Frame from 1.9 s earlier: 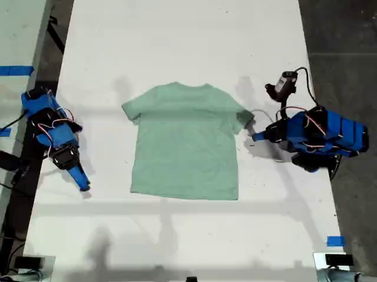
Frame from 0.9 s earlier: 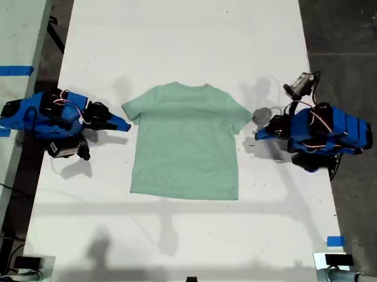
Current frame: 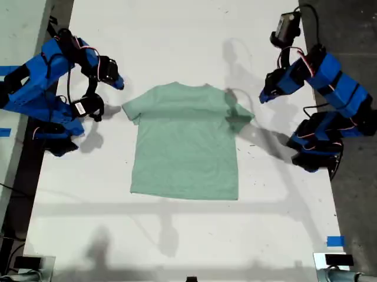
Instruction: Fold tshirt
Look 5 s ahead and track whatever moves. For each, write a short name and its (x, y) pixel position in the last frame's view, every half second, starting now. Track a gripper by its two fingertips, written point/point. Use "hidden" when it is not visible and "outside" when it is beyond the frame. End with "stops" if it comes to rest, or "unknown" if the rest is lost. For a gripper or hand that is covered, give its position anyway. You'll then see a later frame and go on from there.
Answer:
mint green t-shirt: (186, 142) (186, 142) (186, 142) (196, 139) (198, 139) (196, 140) (195, 140) (195, 140) (195, 140) (195, 140) (185, 135)
robot's left gripper: (119, 86)/(119, 86) (120, 86)/(120, 86) (122, 86)/(122, 86) (123, 87)/(123, 87) (124, 89)/(124, 89) (125, 90)/(125, 90) (125, 90)/(125, 90) (124, 87)/(137, 87) (134, 86)/(152, 87) (138, 101)/(154, 103) (140, 98)/(141, 98)
robot's right gripper: (266, 98)/(264, 98) (262, 105)/(245, 109) (262, 116)/(244, 120) (258, 113)/(258, 113) (260, 100)/(260, 100) (223, 104)/(223, 105) (212, 114)/(192, 120) (241, 106)/(220, 114) (256, 115)/(235, 122) (264, 119)/(244, 125) (270, 121)/(252, 126)

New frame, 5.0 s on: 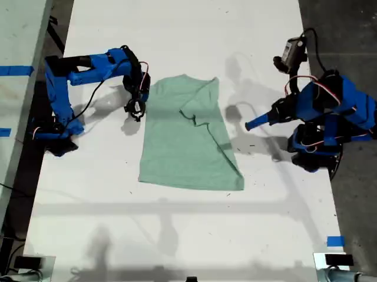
mint green t-shirt: (185, 135) (178, 132) (179, 131) (179, 130) (179, 130) (179, 130) (179, 130) (180, 130) (183, 130) (182, 130) (180, 130)
robot's left gripper: (140, 98)/(141, 98) (131, 91)/(131, 91) (153, 86)/(153, 86) (180, 92)/(181, 92) (169, 85)/(188, 87) (140, 111)/(154, 111) (133, 128)/(145, 128) (132, 128)/(142, 129) stops
robot's right gripper: (270, 121)/(252, 126) (269, 122)/(252, 126) (268, 123)/(251, 127) (266, 126)/(250, 129) (266, 128)/(249, 131) (255, 134)/(237, 140) (239, 146)/(221, 155) (232, 151)/(221, 157) (233, 152)/(232, 153) (226, 150)/(225, 150) (202, 158)/(200, 159)

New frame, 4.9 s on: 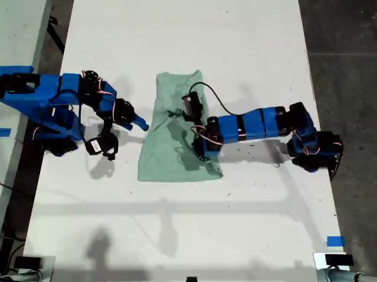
mint green t-shirt: (180, 130) (180, 130) (180, 130) (180, 130) (180, 130) (179, 130) (175, 131) (170, 133) stops
robot's left gripper: (131, 128)/(141, 128) (129, 130)/(140, 130) (122, 137)/(133, 138) (135, 144)/(148, 146) (136, 143)/(150, 143) (139, 142)/(143, 142) (139, 142)/(140, 142) (136, 136)/(136, 136) (158, 143)/(159, 143) (150, 135)/(173, 139) (148, 132)/(170, 135)
robot's right gripper: (204, 157)/(204, 157) (205, 149)/(188, 157) (216, 135)/(201, 142) (216, 135)/(203, 141) (218, 136)/(205, 143) (222, 138)/(209, 145) (221, 143)/(208, 150) (221, 143)/(208, 150) stops

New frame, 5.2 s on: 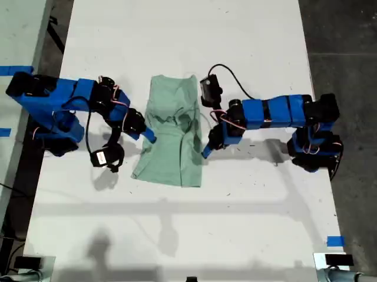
mint green t-shirt: (171, 132) (171, 132) (172, 132) (172, 132) (172, 132) (172, 132) (172, 134) (173, 141) (175, 147) (176, 139) (177, 133)
robot's left gripper: (138, 137)/(149, 139) (144, 149)/(144, 149) (165, 162)/(165, 162) (136, 163)/(140, 163) (138, 180)/(144, 181) (137, 181)/(145, 182) (129, 174)/(138, 175) (143, 179)/(143, 179) (148, 195)/(149, 195) (157, 164)/(158, 165) (161, 109)/(162, 109)
robot's right gripper: (223, 146)/(209, 153) (222, 147)/(208, 153) (223, 151)/(210, 158) (214, 161)/(201, 167) (208, 173)/(194, 179) (204, 176)/(189, 181) (203, 176)/(189, 181) (193, 180)/(191, 181) (205, 191)/(204, 191) (196, 157)/(195, 157) (198, 116)/(197, 116)

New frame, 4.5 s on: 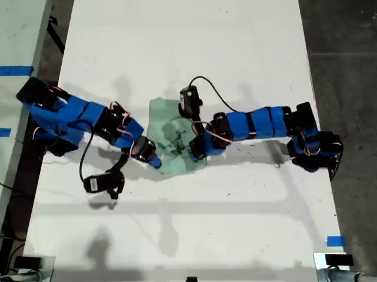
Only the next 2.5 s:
mint green t-shirt: (176, 139) (177, 133) (178, 127) stops
robot's left gripper: (157, 164)/(158, 165) (161, 109)/(162, 109) (128, 59)/(152, 51) (135, 83)/(143, 80) (131, 133)/(131, 133) (127, 139)/(128, 137)
robot's right gripper: (196, 157)/(195, 157) (198, 116)/(197, 116) (241, 66)/(219, 64) (261, 94)/(250, 93) (256, 136)/(256, 136) (257, 147)/(257, 147)

